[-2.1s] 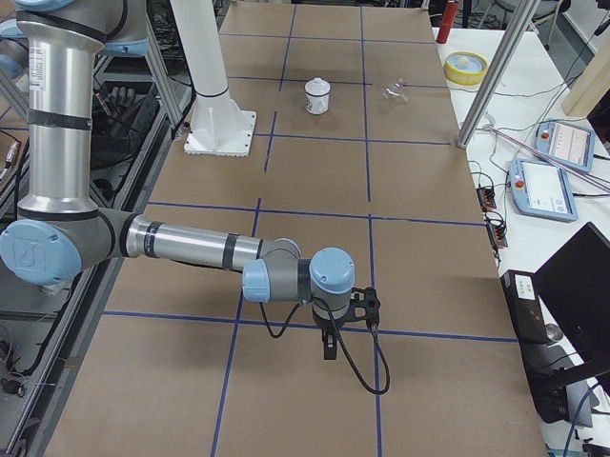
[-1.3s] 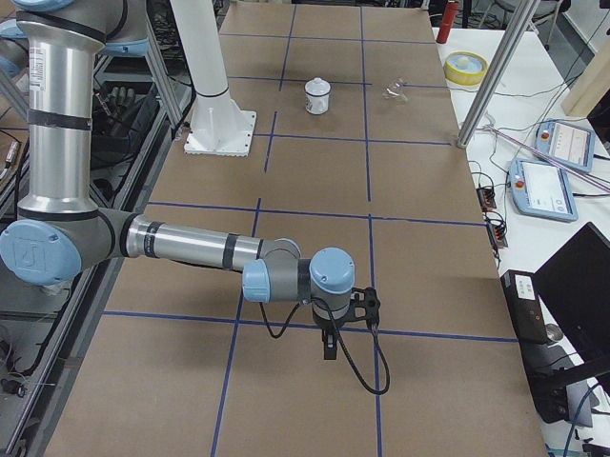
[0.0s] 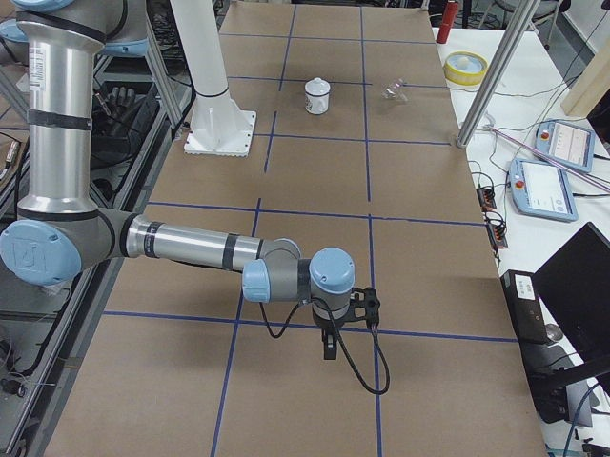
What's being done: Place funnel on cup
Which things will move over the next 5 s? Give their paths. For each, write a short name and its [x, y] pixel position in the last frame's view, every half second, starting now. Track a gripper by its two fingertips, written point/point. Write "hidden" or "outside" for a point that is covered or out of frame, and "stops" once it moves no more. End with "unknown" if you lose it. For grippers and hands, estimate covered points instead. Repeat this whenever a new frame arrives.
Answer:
robot's left gripper: [355, 9]/[352, 16] [337, 50]/[340, 56] [322, 71]/[326, 81] [316, 78]/[320, 88] [316, 83]/[319, 90] [317, 84]/[318, 88] [320, 71]/[320, 74] [318, 59]/[318, 63] [317, 73]/[317, 76] [314, 78]/[313, 81] [314, 81]/[313, 84]

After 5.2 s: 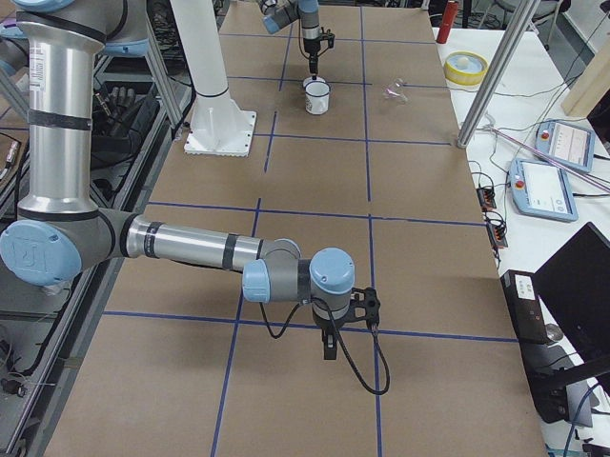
clear funnel: [396, 92] [396, 92] [396, 92] [396, 92] [396, 92] [396, 92] [396, 92] [398, 83] [397, 71] [372, 57] [352, 59]
robot's left gripper: [315, 80]/[314, 85] [330, 61]/[333, 65] [357, 69]/[369, 66] [379, 88]/[393, 82] [388, 90]/[401, 84] [398, 86]/[406, 82] [400, 87]/[405, 84] [404, 82]/[404, 82] [403, 62]/[403, 61] [378, 49]/[378, 49] [351, 59]/[351, 59]

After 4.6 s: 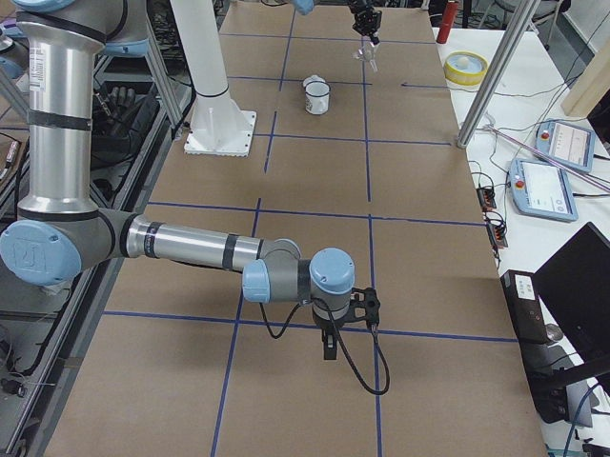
clear funnel: [367, 54] [349, 61] [330, 67] [315, 74] [315, 79] [315, 85] stops
robot's left gripper: [372, 51]/[372, 51] [346, 61]/[347, 61] [331, 77]/[332, 77] [321, 91]/[321, 92] [321, 96]/[321, 96] [321, 98]/[322, 98] [319, 92]/[323, 100] [339, 55]/[341, 65] [355, 12]/[351, 21] outside/[340, 1] outside/[331, 1]

